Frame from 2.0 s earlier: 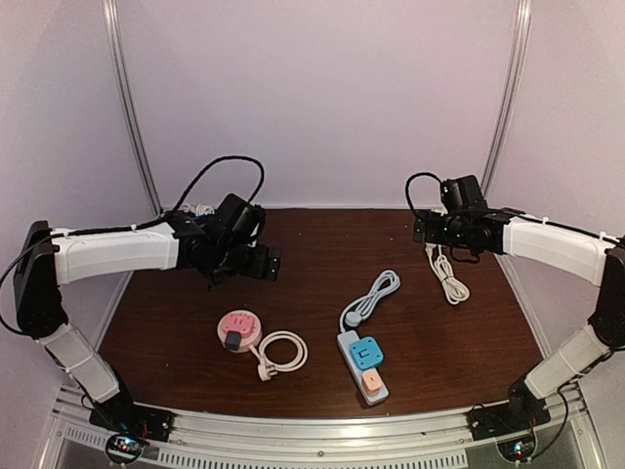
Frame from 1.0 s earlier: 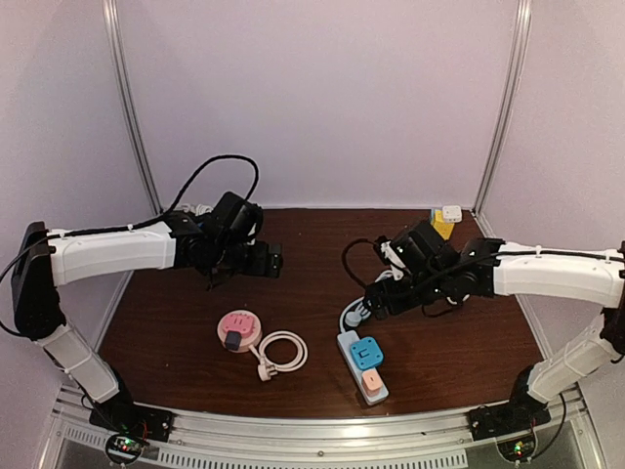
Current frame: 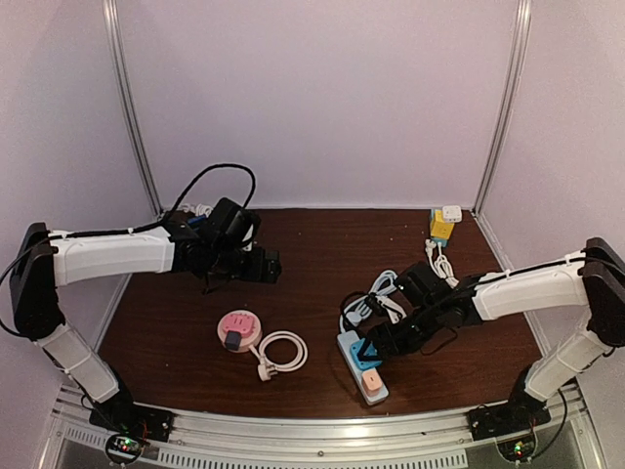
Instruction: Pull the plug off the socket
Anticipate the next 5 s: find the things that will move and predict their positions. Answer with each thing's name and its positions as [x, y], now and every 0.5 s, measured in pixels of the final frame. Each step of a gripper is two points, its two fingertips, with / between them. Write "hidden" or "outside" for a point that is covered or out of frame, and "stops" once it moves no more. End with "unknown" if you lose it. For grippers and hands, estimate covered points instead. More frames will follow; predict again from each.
light blue power strip: [362, 367] [362, 367] [350, 348] [335, 330] [330, 322] stops
blue square plug adapter: [366, 353] [364, 351] [353, 330] [339, 313] [335, 306] [333, 304] [331, 304] [330, 305] [333, 301] [337, 289] [342, 277]
small peach charger plug: [371, 381] [371, 381] [360, 360] [340, 341] [334, 333] [331, 330] [327, 331] [324, 331] [325, 327] [325, 329] [324, 332]
robot's left gripper: [244, 268]/[280, 269] [241, 272]/[277, 273] [255, 275]/[288, 274] [303, 287]/[310, 285] [324, 289]/[325, 289] [320, 293]/[320, 293] [317, 296]/[317, 296] [322, 296]/[322, 296] stops
robot's right gripper: [359, 357]/[379, 353] [361, 352]/[366, 352] [351, 328]/[355, 329] [335, 310]/[339, 312] [333, 302]/[336, 305] [333, 301]/[336, 304] [330, 302]/[333, 305] [330, 302]/[333, 305] [333, 299]/[335, 303] [334, 300]/[336, 305] [341, 274]/[343, 279]

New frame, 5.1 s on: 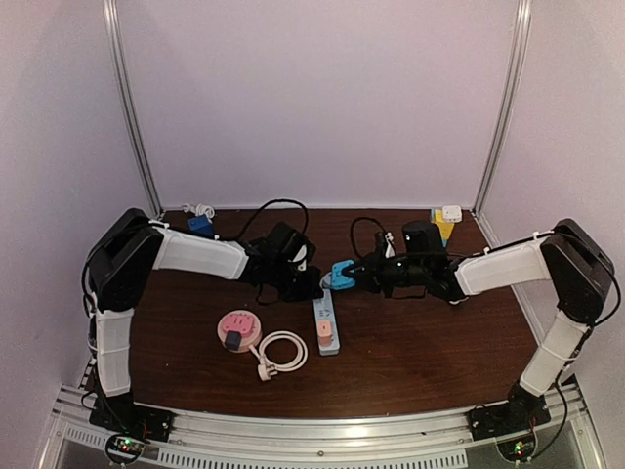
light blue power strip: [325, 321] [325, 321] [325, 321] [325, 321] [325, 321] [325, 321] [327, 322] [332, 323] [311, 307] stops
blue square plug adapter: [343, 275] [404, 289] [436, 308] [433, 321] [426, 326] stops
small peach charger plug: [324, 332] [324, 332] [324, 332] [324, 332] [324, 332] [324, 332] [324, 332] [321, 332] [300, 315] stops
robot's left gripper: [322, 297]/[322, 297] [325, 292]/[327, 292] [320, 287]/[327, 287] [312, 301]/[322, 303] [311, 311]/[331, 315] [315, 312]/[343, 319] [315, 323]/[338, 329] [318, 324]/[329, 327] [297, 305]/[307, 308] stops
robot's right gripper: [344, 272]/[346, 276] [402, 285]/[407, 287] [439, 309]/[445, 308] [428, 319]/[437, 317] [408, 317]/[424, 315] [383, 301]/[408, 300] [382, 276]/[405, 280] [368, 287]/[390, 291] [344, 284]/[354, 289] [316, 283]/[317, 284] [313, 298]/[313, 298]

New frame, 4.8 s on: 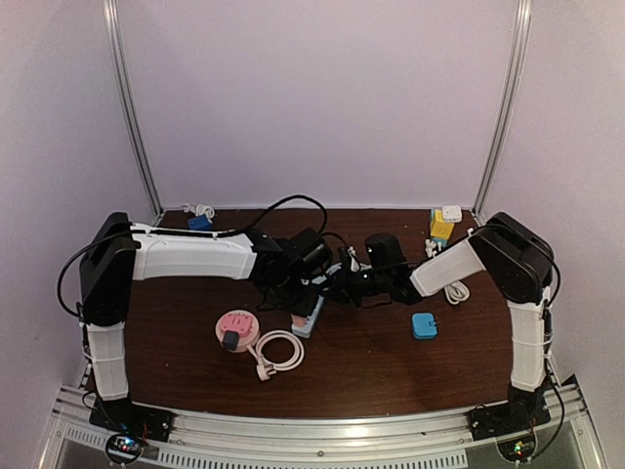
small peach charger plug: [299, 315] [299, 314] [298, 312] [298, 311] [299, 311] [301, 314] [303, 317] [309, 300] [258, 273] [191, 279] [163, 297]
robot's left gripper: [298, 307]/[308, 310] [299, 307]/[309, 310] [299, 304]/[309, 308] [299, 303]/[310, 305] [300, 302]/[310, 305] [303, 306]/[313, 308] [305, 307]/[315, 310] [309, 294]/[320, 296] [267, 263]/[278, 263] [172, 269]/[183, 270] [159, 291]/[168, 294]
robot's right gripper: [315, 291]/[315, 291] [312, 300]/[312, 300] [309, 299]/[309, 299] [310, 298]/[310, 298] [309, 298]/[310, 298] [311, 298]/[311, 298] [312, 299]/[312, 299] [313, 300]/[313, 300] [318, 300]/[318, 300] [314, 256]/[336, 263] [334, 211]/[366, 220]

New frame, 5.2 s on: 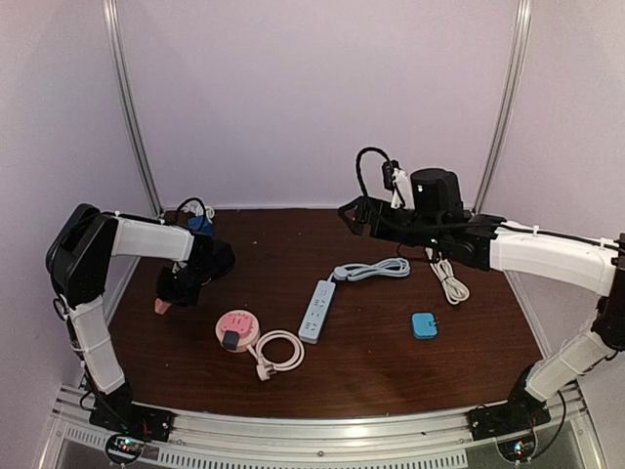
small peach charger plug: [163, 304] [172, 308] [178, 310] [178, 310] hidden [178, 310] stops
round pink socket with cord: [237, 332] [237, 332] [237, 332] [237, 332] [237, 332] [238, 332] [244, 328] [259, 313] [264, 312] stops
pink square plug adapter: [236, 323] [236, 323] [236, 323] [236, 323] [236, 323] [237, 323] [244, 320] [259, 306] [264, 304] stops
small black charger plug: [229, 340] [229, 340] [229, 340] [229, 340] [229, 340] hidden hidden [252, 321] stops
robot's left gripper: [160, 295]/[169, 298] [169, 298]/[177, 301] [176, 296]/[193, 301] [195, 298]/[220, 304] [212, 325]/[238, 331] [223, 339]/[242, 343] [231, 337]/[242, 339] [245, 322]/[256, 325] [249, 320]/[259, 324] stops
robot's right gripper: [339, 212]/[372, 219] [341, 223]/[374, 229] [337, 236]/[370, 240] [332, 249]/[364, 251] [322, 266]/[355, 267] [319, 267]/[352, 268] [315, 274]/[346, 274] [299, 280]/[323, 284] [281, 289]/[299, 295] [277, 292]/[284, 297] [276, 290]/[287, 297]

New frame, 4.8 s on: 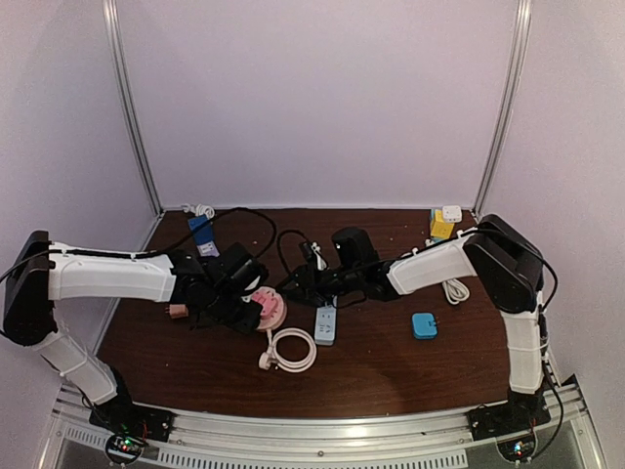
round pink socket with cord: [266, 310] [268, 307] [268, 306] [268, 307] [268, 309] [284, 294] [286, 291] [283, 295] [284, 296] [286, 287] [287, 261]
pink square plug adapter: [264, 302] [264, 301] [264, 300] [264, 301] [263, 304] [279, 291] [280, 288] [277, 293] [278, 294] [279, 285] [279, 259]
small black charger plug: [253, 318] [253, 317] [252, 317] [252, 318] [250, 322] [248, 336] hidden hidden hidden [202, 342] [202, 342]
robot's left gripper: [247, 319]/[257, 323] [249, 316]/[258, 320] [248, 316]/[257, 320] [249, 316]/[258, 321] [247, 323]/[257, 327] [244, 337]/[253, 341] [215, 331]/[226, 334] [198, 343]/[208, 343] [196, 342]/[214, 343] [211, 305]/[233, 302] [243, 287]/[261, 273]
robot's right gripper: [278, 289]/[289, 296] [274, 290]/[285, 297] [273, 290]/[283, 297] [276, 290]/[281, 294] [276, 292]/[281, 295] [293, 278]/[299, 281] [293, 277]/[299, 280] [289, 283]/[295, 285] [290, 283]/[297, 285] [293, 273]/[299, 276] [294, 246]/[301, 248]

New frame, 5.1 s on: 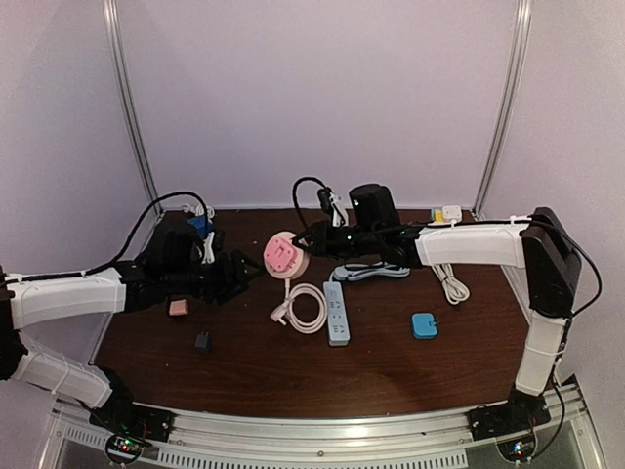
round pink socket with cord: [287, 256] [285, 265] [284, 267] [284, 267] [287, 262] [295, 263] [299, 261] [300, 234] [302, 208] [297, 185] [293, 184]
pink square plug adapter: [279, 254] [277, 265] [276, 267] [276, 267] [279, 260] [285, 257] [290, 252] [292, 234] [293, 216] [290, 198] [286, 198]
robot's left gripper: [248, 285]/[265, 270] [262, 271]/[272, 253] [262, 276]/[272, 257] [269, 275]/[279, 256] [271, 267]/[278, 248] [275, 258]/[279, 241] [281, 254]/[285, 238] [284, 251]/[287, 235] [285, 238]/[286, 222] [289, 228]/[285, 211] [287, 214]/[279, 200]
robot's right gripper: [294, 243]/[301, 245] [289, 252]/[297, 253] [289, 252]/[297, 253] [288, 253]/[296, 254] [295, 246]/[304, 246] [300, 250]/[309, 250] [301, 254]/[310, 253] [307, 243]/[317, 238] [311, 204]/[321, 196] [295, 181]/[307, 172] [292, 184]/[303, 176]

